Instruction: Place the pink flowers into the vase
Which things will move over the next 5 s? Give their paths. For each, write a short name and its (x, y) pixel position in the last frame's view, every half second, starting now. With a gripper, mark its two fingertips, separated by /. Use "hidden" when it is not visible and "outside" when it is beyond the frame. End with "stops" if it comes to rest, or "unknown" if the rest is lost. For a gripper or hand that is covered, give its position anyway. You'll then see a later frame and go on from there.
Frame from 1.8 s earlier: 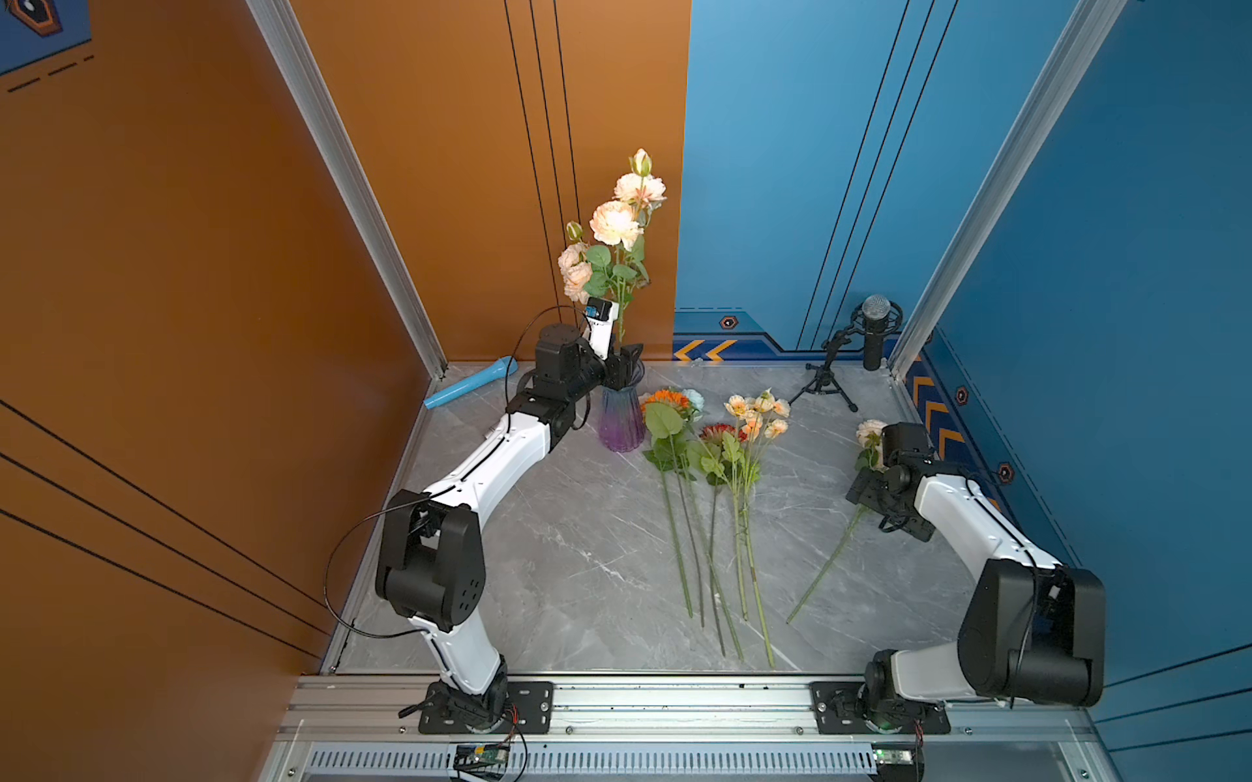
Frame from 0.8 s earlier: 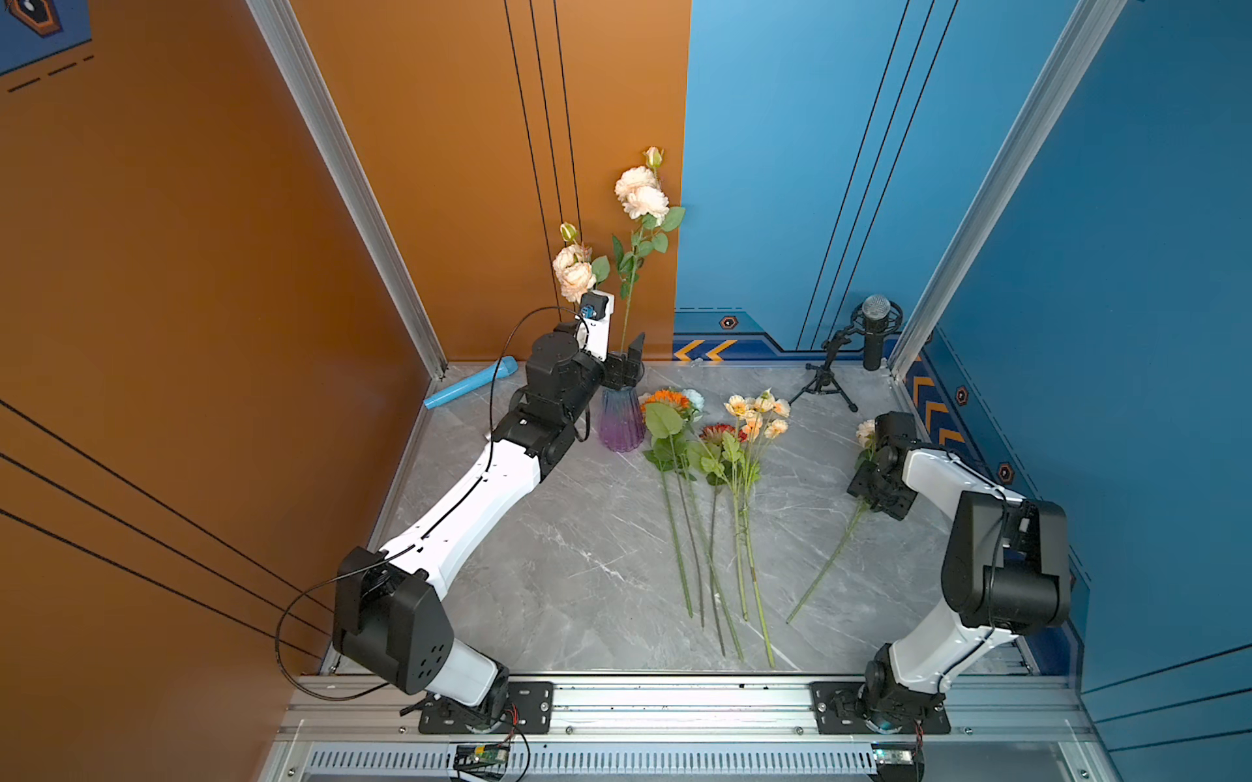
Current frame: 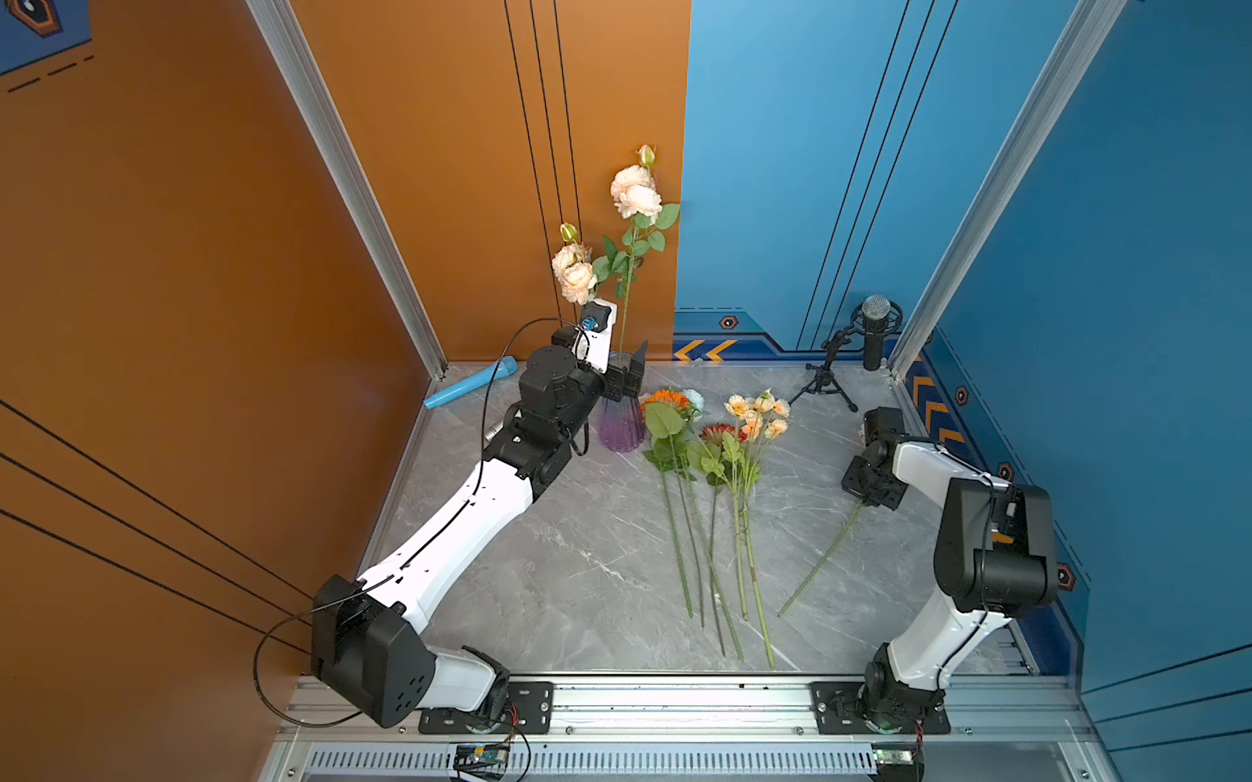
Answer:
pale pink rose stem: (851, 502) (885, 452) (851, 406) (825, 386) (811, 378) (803, 374) (800, 368) (794, 364) (793, 361) (779, 350) (719, 289)
robot's left gripper: (592, 324)/(645, 343) (622, 335)/(672, 359) (683, 354)/(716, 378) (728, 374)/(747, 399) (773, 408)/(781, 431) (787, 405)/(793, 427) (790, 406)/(795, 426) (793, 415)/(795, 421) (796, 415)/(797, 418) (789, 406)/(790, 409) (730, 327)/(731, 328)
robot's right gripper: (863, 494)/(867, 496) (895, 452)/(898, 454) (850, 422)/(852, 422) (824, 414)/(826, 413) (811, 414)/(812, 412) (802, 406)/(804, 405) (796, 398)/(797, 396) (789, 394)/(791, 393) (784, 396)/(795, 388) (781, 407)/(817, 385) (799, 419)/(841, 396)

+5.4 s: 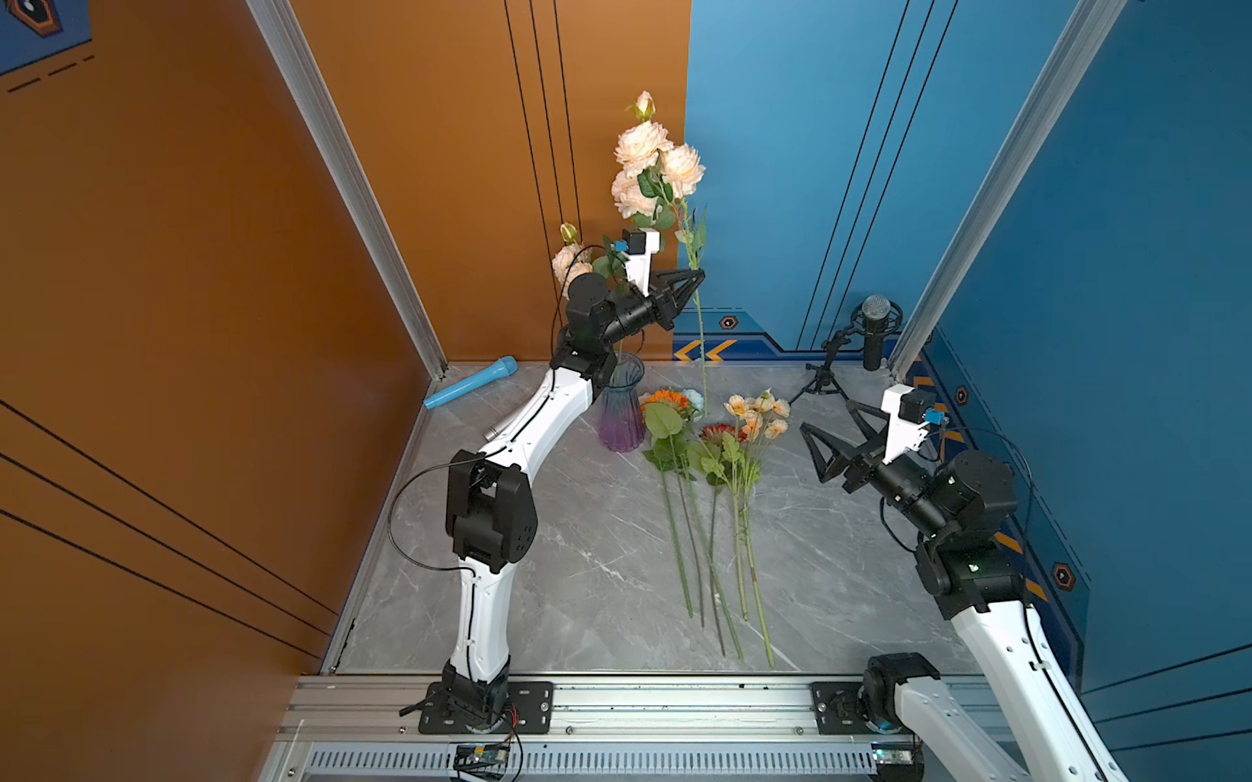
pale pink rose stem: (677, 223) (669, 210) (661, 196) (654, 195) (646, 240) (638, 268) (638, 283) (654, 298) stops
robot's left gripper: (701, 271)/(703, 273) (684, 254)/(688, 257) (670, 250)/(674, 253) (656, 242)/(660, 244) (643, 282)/(648, 284) (636, 306)/(640, 308) (634, 318)/(641, 320) (617, 323)/(651, 332) (616, 343)/(668, 361) (527, 436)/(578, 440) (495, 453)/(545, 448)
robot's right gripper: (803, 425)/(847, 404) (797, 433)/(839, 415) (794, 433)/(835, 416) (794, 432)/(834, 414) (796, 433)/(837, 414) (796, 436)/(837, 418) (796, 437)/(837, 419) (796, 439)/(836, 421) (800, 435)/(844, 422) (825, 459)/(871, 467) (831, 470)/(876, 482)

